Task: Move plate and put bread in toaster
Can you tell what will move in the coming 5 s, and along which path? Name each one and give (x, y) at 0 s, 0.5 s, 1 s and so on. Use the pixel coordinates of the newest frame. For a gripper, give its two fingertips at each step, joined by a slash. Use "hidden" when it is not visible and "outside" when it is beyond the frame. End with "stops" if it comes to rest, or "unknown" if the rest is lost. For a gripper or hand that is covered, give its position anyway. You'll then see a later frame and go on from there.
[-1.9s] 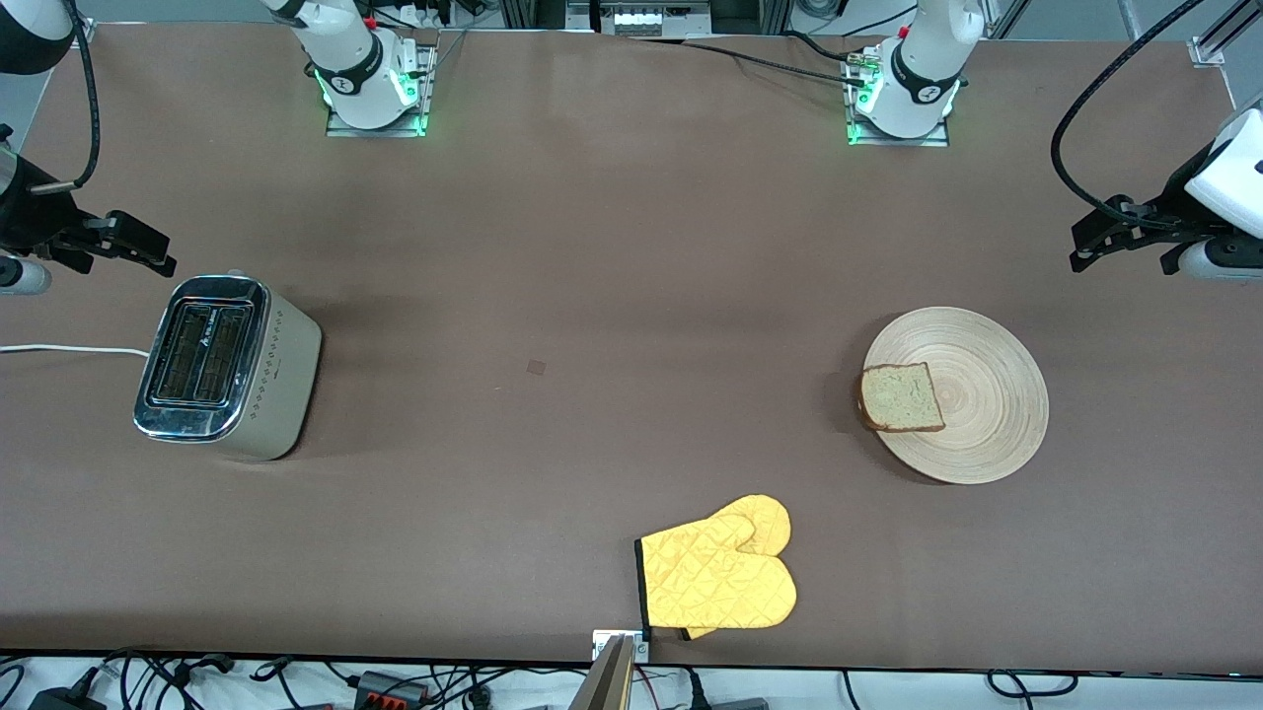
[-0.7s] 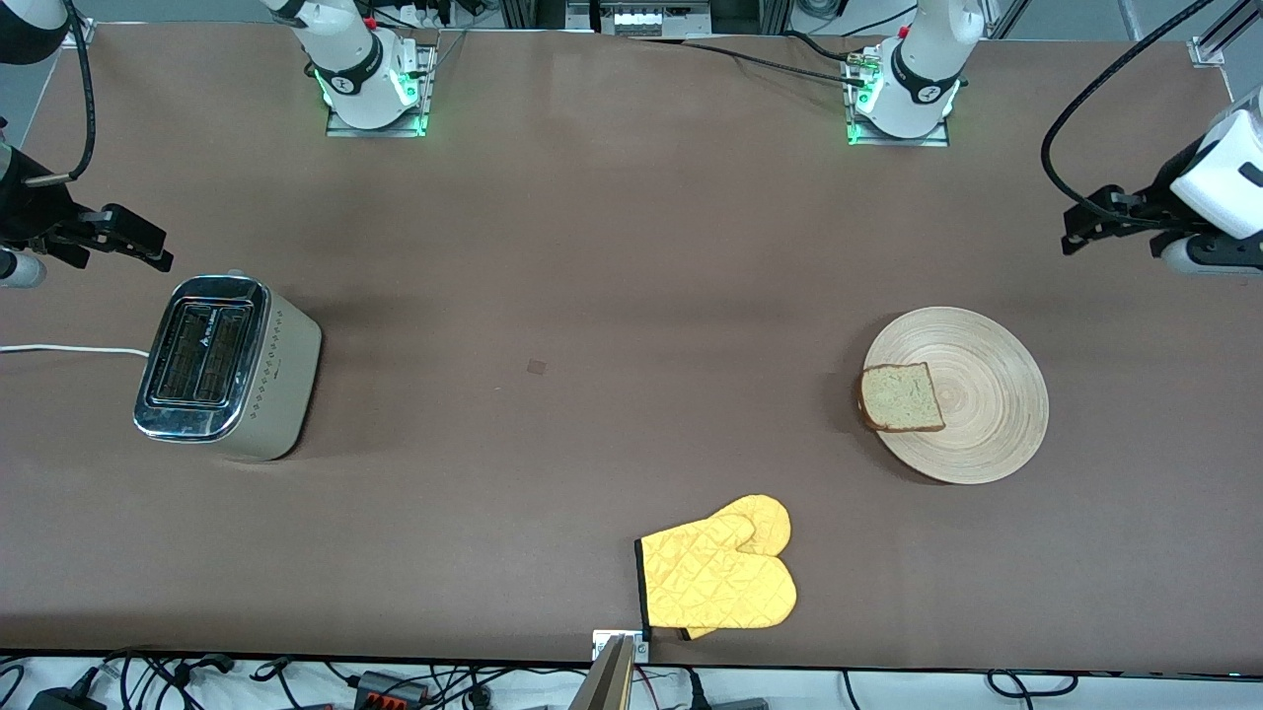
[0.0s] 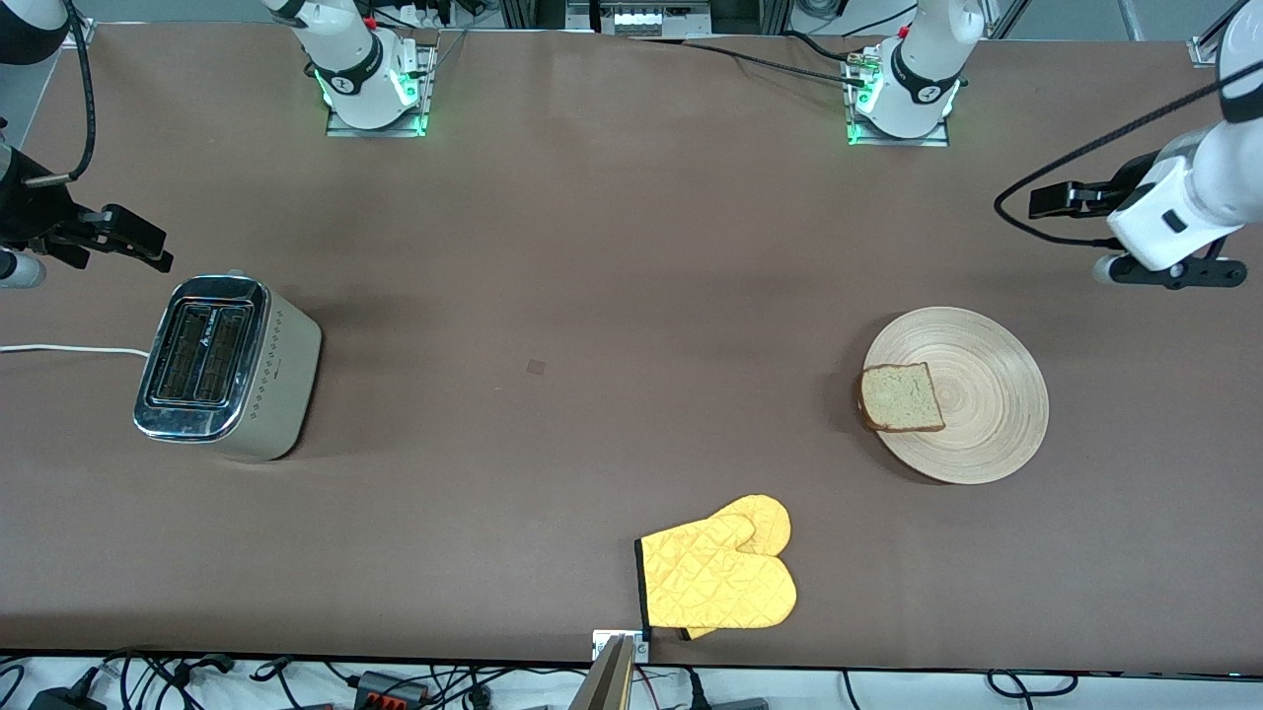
round wooden plate: (955, 394) (955, 394) (955, 394) (955, 394) (955, 394) (955, 395) (955, 396) (921, 385) (848, 369) (700, 362) (614, 363)
slice of bread: (900, 398) (900, 398) (900, 398) (900, 398) (900, 398) (899, 399) (898, 402) (864, 385) (790, 360) (644, 347) (559, 351)
robot's left gripper: (1034, 209)/(1108, 211) (1068, 248)/(1134, 245) (1118, 291)/(1144, 295) (1124, 351)/(1131, 356) (1060, 385)/(1064, 389) (1030, 385)/(1032, 387) (1019, 387)/(1020, 387) (1008, 377)/(1008, 378) (917, 378)/(917, 380) (753, 383)/(754, 386) (667, 374)/(669, 376)
robot's right gripper: (89, 262)/(165, 266) (92, 264)/(168, 267) (95, 265)/(171, 268) (93, 268)/(170, 270) (94, 268)/(171, 271) (94, 268)/(171, 271) (95, 268)/(171, 271) (96, 269)/(172, 271) (96, 269)/(172, 271) (134, 293)/(207, 293) (236, 318)/(305, 308)

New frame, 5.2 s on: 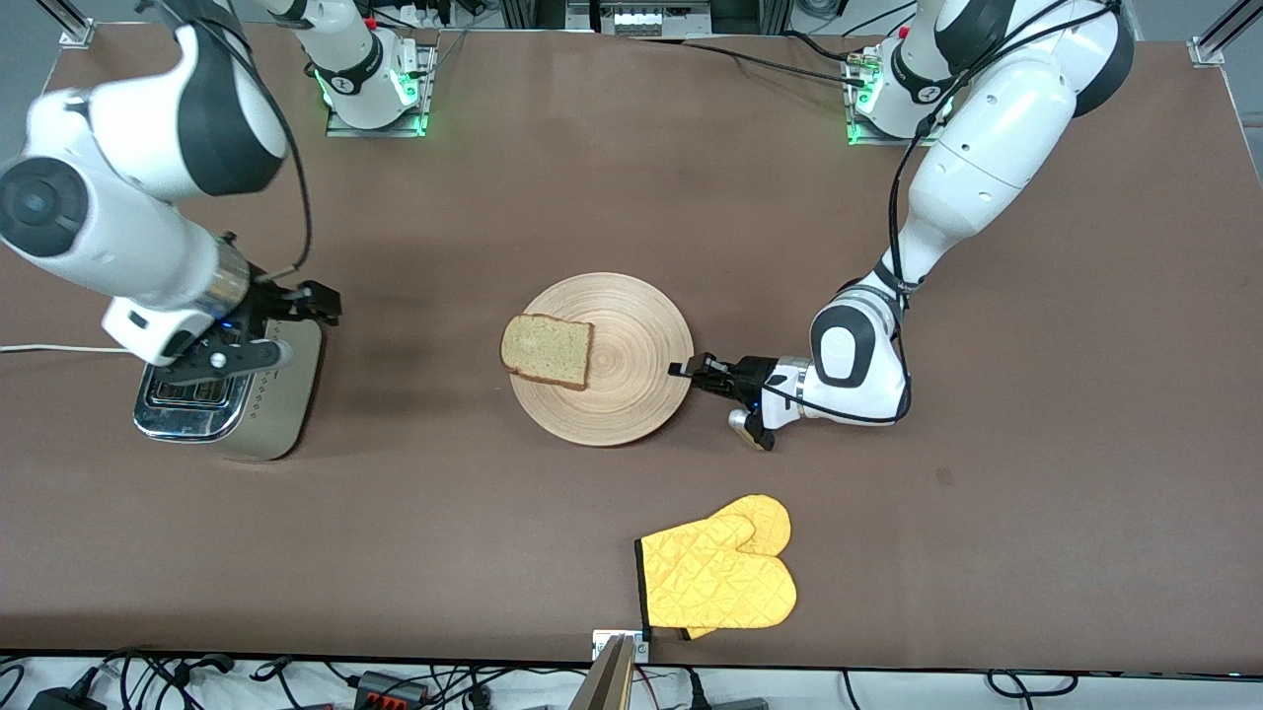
slice of bread: (547, 349) (551, 348) (553, 347) (553, 347) (553, 347) (553, 347) (553, 347) (552, 350) (527, 367) (381, 365) (239, 347)
robot's left gripper: (667, 367)/(669, 369) (673, 363)/(682, 371) (748, 354)/(768, 379) (884, 346)/(921, 382) (995, 396)/(1047, 440) (1046, 359)/(1122, 391) (1047, 300)/(1133, 309) (1085, 305)/(1170, 309) (1079, 237)/(1163, 235) (1065, 244)/(1147, 243) (1062, 244)/(1145, 243)
robot's right gripper: (264, 331)/(331, 320) (322, 346)/(385, 333) (393, 350)/(446, 341) (443, 342)/(487, 335) (475, 338)/(514, 332) (490, 335)/(522, 330) (503, 335)/(522, 332) (512, 337)/(515, 336) (498, 351)/(501, 350) (328, 358)/(332, 357) (185, 306)/(190, 307)

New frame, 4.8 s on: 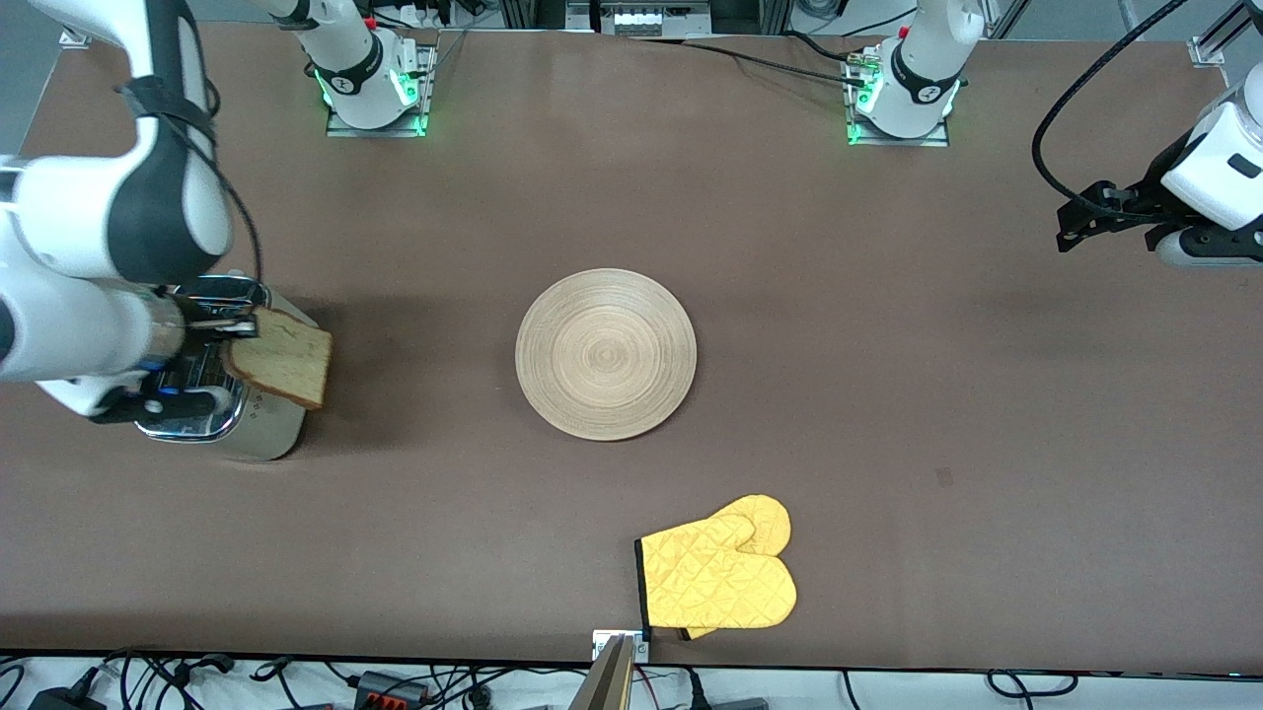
slice of bread: (280, 357) (180, 333) (188, 339) (191, 339) (194, 341) (195, 347) (195, 354) stops
robot's right gripper: (233, 328)/(238, 328) (134, 298)/(140, 298) (137, 301)/(143, 302) (141, 300)/(147, 301) (152, 304)/(158, 304) (149, 313)/(155, 314) (149, 323)/(154, 323) (155, 321)/(165, 323) (145, 328)/(211, 336) (132, 326)/(211, 335) (120, 334)/(199, 344)

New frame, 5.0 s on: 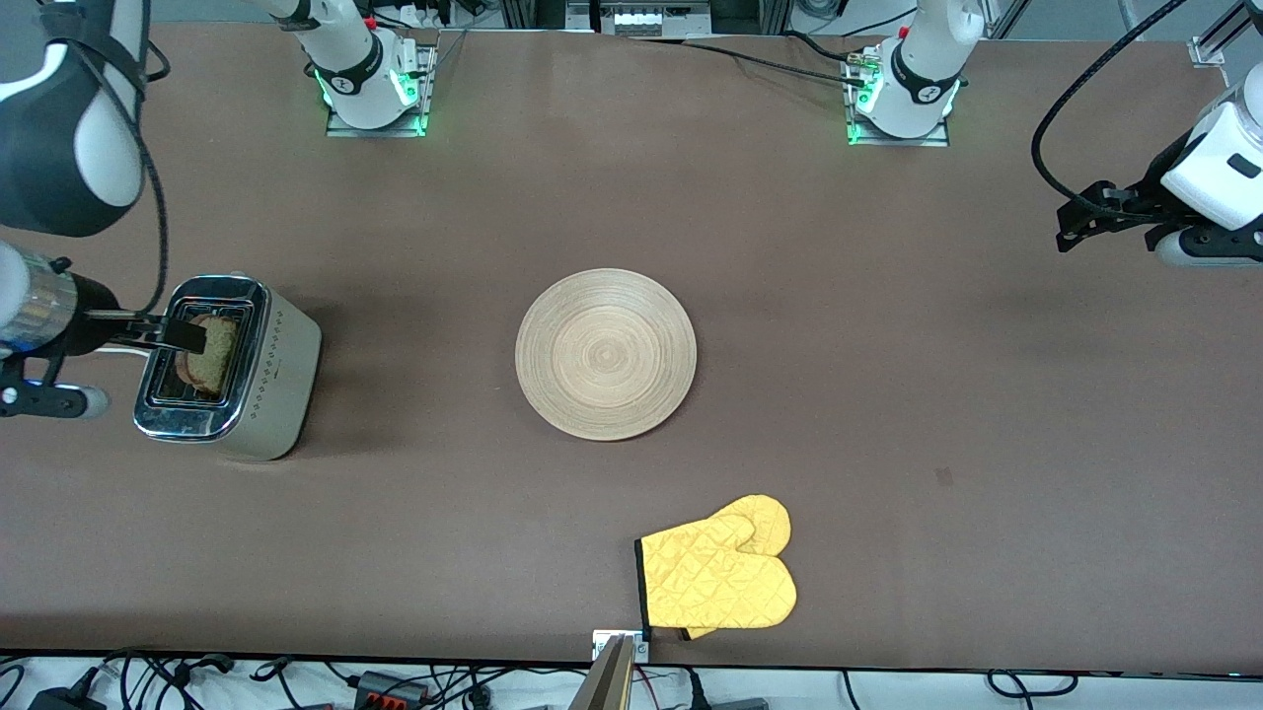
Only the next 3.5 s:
robot's right gripper: (119, 334)/(198, 344) (49, 334)/(124, 346) (24, 328)/(98, 340) (57, 295)/(130, 304) (74, 275)/(147, 281) (66, 274)/(142, 279) (75, 267)/(151, 271) (73, 264)/(150, 268)

